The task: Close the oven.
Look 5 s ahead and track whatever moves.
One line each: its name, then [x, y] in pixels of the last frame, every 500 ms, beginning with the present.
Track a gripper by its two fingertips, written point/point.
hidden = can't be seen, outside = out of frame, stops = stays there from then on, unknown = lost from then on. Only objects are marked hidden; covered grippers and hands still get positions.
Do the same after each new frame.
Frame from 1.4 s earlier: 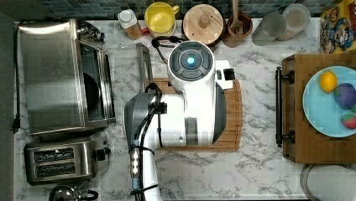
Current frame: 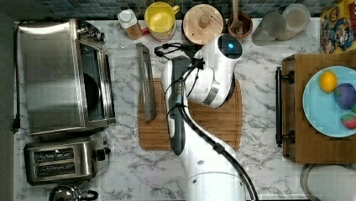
glass oven door with metal handle: [131, 83] [131, 83] [131, 83] [131, 83] [131, 83] [131, 83] [131, 83] [130, 83] [128, 82] [123, 82] [114, 81]
gripper: [183, 83]/[179, 82] [173, 78]/[169, 77] [173, 68]/[169, 68] [172, 69]/[168, 69] [155, 77]/[151, 77] [155, 79]/[151, 79] [154, 80]/[150, 80] [153, 81]/[150, 82] [149, 81]/[145, 81] [141, 78]/[137, 79] [124, 78]/[120, 79]

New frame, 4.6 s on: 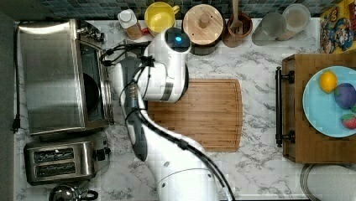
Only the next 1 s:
glass oven door with metal handle: [122, 82] [112, 81] [93, 81]
gripper: [139, 78]/[135, 79] [120, 78]/[116, 79] [92, 80]/[87, 81]

